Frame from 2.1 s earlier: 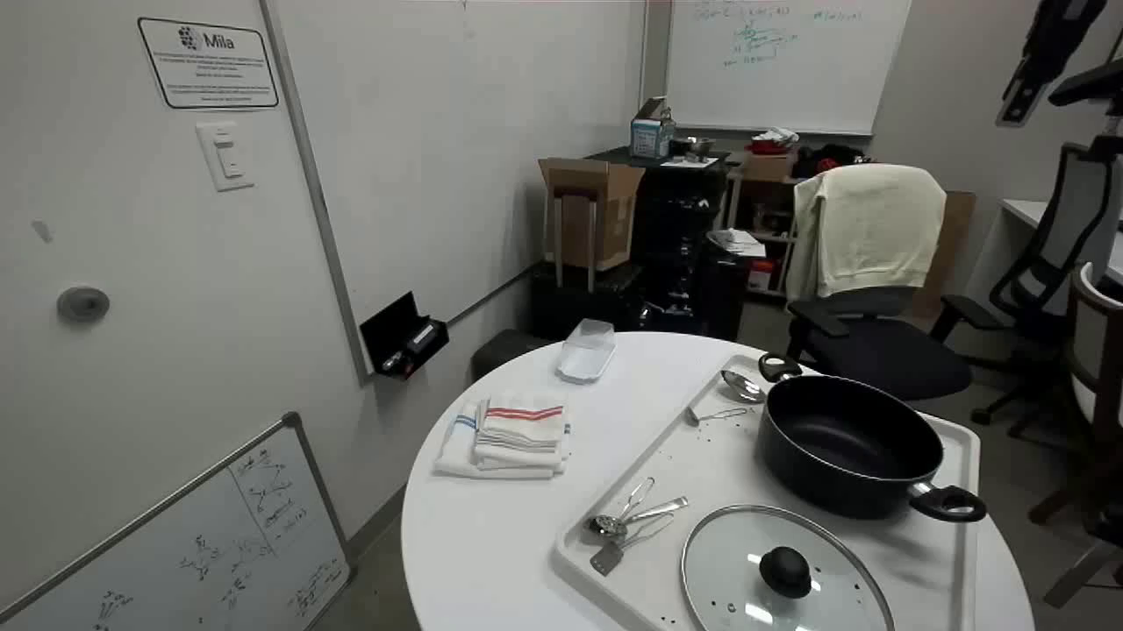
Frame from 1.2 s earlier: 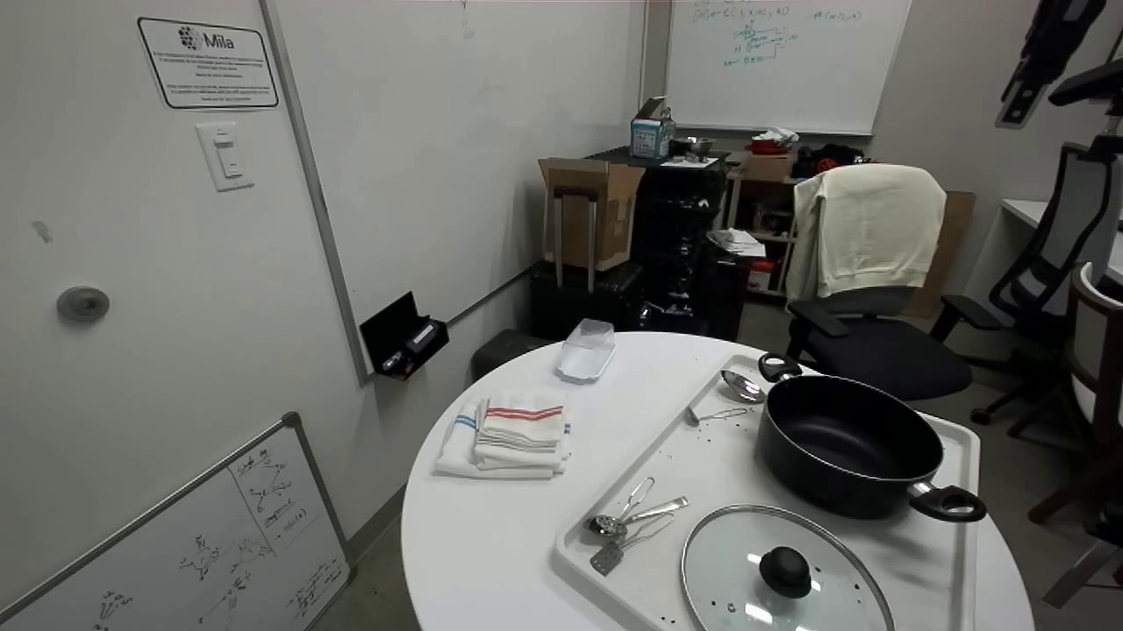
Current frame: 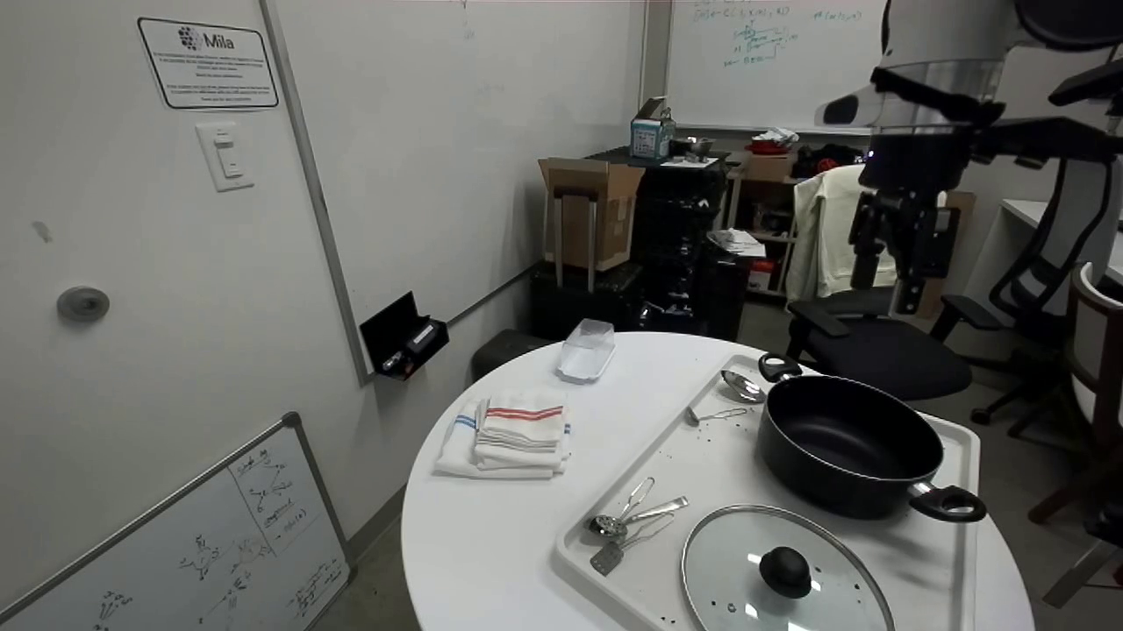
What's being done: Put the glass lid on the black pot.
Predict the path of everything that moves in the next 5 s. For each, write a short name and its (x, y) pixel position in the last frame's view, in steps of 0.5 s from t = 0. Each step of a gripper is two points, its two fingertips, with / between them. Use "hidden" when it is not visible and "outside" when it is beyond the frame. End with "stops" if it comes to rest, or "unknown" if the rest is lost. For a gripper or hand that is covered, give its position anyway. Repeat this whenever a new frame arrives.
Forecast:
gripper: (860, 290)/(896, 318) (819, 379)/(866, 419) (786, 433)/(836, 483) (771, 475)/(826, 530) (769, 501)/(825, 557) (766, 515)/(823, 573) (766, 529)/(824, 587) (764, 533)/(816, 586) (771, 546)/(800, 576) (769, 546)/(798, 577) (754, 533)/(783, 565)

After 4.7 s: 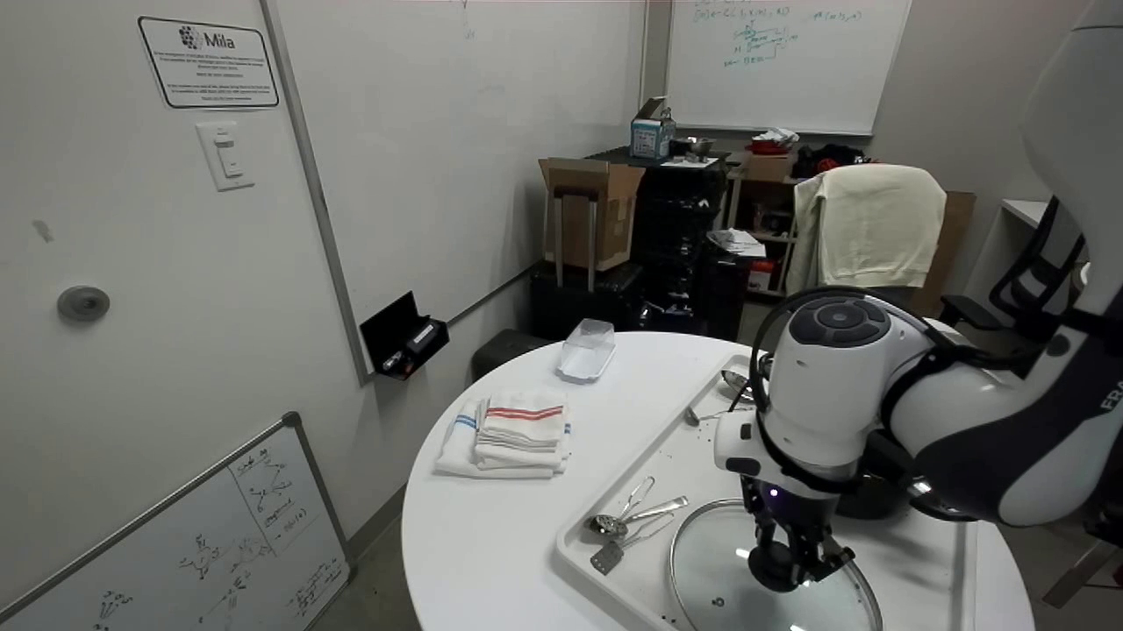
glass lid with black knob: (776, 587) (774, 565) (781, 539) (799, 505) (818, 478) (836, 456) (854, 442) (869, 430) (878, 421) (878, 418) (870, 415)
gripper: (763, 543)/(792, 574) (752, 524)/(782, 556) (767, 491)/(797, 521) (785, 453)/(812, 482) (808, 431)/(831, 458) (832, 413)/(848, 438) (851, 402)/(861, 424) (870, 395)/(875, 415) (884, 387)/(884, 404) (886, 386)/(882, 401) (880, 385)/(874, 398)

